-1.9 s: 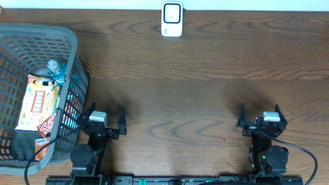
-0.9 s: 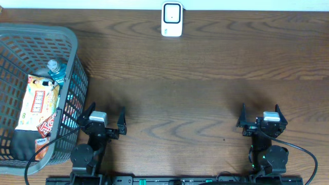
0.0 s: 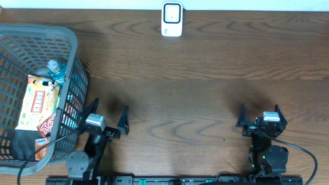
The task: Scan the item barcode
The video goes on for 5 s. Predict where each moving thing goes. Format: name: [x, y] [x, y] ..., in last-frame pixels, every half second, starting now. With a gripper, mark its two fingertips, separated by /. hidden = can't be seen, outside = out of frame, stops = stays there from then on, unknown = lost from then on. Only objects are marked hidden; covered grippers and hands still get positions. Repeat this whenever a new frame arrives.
red candy bar: [52, 121] hidden hidden hidden hidden [52, 121] hidden [37, 71] [128, 71] [166, 96] [171, 104]
robot's left gripper: [98, 98]/[126, 106] [47, 58]/[89, 57] [15, 73]/[51, 52] [3, 109]/[13, 77] [39, 126]/[46, 101] [50, 135]/[53, 112] [49, 126]/[49, 124] [7, 76]/[6, 75] [123, 58]/[123, 57] [162, 90]/[163, 90] [154, 104]/[168, 98]

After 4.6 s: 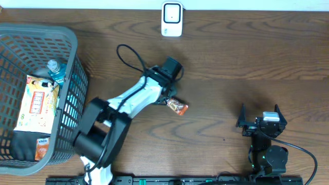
light teal wipes packet: [60, 103] [60, 103] [60, 103] hidden hidden hidden [56, 91] [37, 87] [97, 78] [161, 87] [195, 96]
robot's left gripper: [162, 95]/[164, 94] [147, 97]/[165, 90] [43, 73]/[66, 47] [35, 125]/[38, 97] [58, 125]/[64, 102] [65, 117]/[66, 112] [64, 113]/[64, 111] [32, 100]/[32, 99] [93, 83]/[94, 82] [169, 89]/[170, 89] [189, 97]/[190, 97]

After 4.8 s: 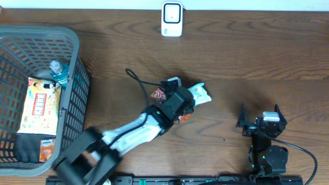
small orange packet: [47, 150] [47, 150] [47, 150] hidden hidden hidden hidden hidden [57, 63] [144, 67] [201, 89]
robot's left gripper: [185, 98]/[187, 98] [182, 101]/[187, 98] [162, 64]/[189, 62] [22, 107]/[36, 76] [26, 130]/[34, 101] [38, 151]/[44, 130] [45, 154]/[48, 143] [40, 144]/[41, 142] [31, 63]/[31, 61] [150, 65]/[152, 64] [211, 88]/[213, 87]

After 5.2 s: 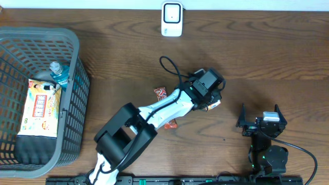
small orange packet: [211, 103] [199, 96] stops
pale yellow snack bag: [41, 108] [41, 108] [41, 108] [41, 108] [41, 108] [41, 108] [41, 108] [38, 105] [29, 100] [20, 59] [113, 39]
robot's left gripper: [213, 96]/[214, 95] [198, 91]/[204, 89] [203, 85]/[219, 80] [98, 37]/[127, 31] [5, 131]/outside [34, 120]/[23, 95] [55, 113]/[36, 98] [57, 114]/[44, 104] [46, 109]/[45, 108] [3, 78]/[1, 77] [120, 40]/[121, 38]

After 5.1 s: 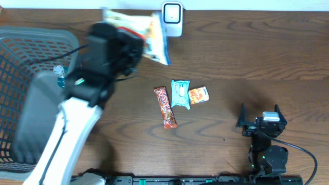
pale yellow snack bag: [136, 37] [216, 62] [220, 94] [220, 99] stops
robot's left gripper: [145, 44]/[146, 42] [216, 67]/[218, 66] [215, 99]/[218, 100] [205, 94]/[227, 102] [158, 44]/[188, 46] [26, 62]/[50, 37] [35, 70]/[64, 57] [42, 77]/[70, 69] [48, 78]/[75, 75] [58, 79]/[78, 76] [50, 70]/[72, 67]

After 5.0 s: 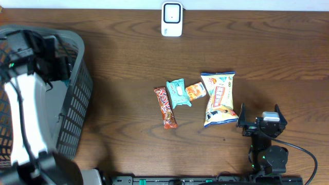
blue mouthwash bottle: [66, 78] [57, 90] [47, 103] [51, 118] [54, 131] [54, 131] [54, 131] [54, 131] [52, 130] [23, 96] [62, 68]
robot's left gripper: [50, 70]/[72, 67] [32, 51]/[59, 45] [73, 44]/[80, 43] [28, 101]/[44, 72] [21, 123]/[23, 92] [37, 146]/[32, 122] [49, 147]/[43, 125] [51, 144]/[48, 130] [49, 141]/[48, 126] [18, 105]/[12, 87] [67, 69]/[64, 57]

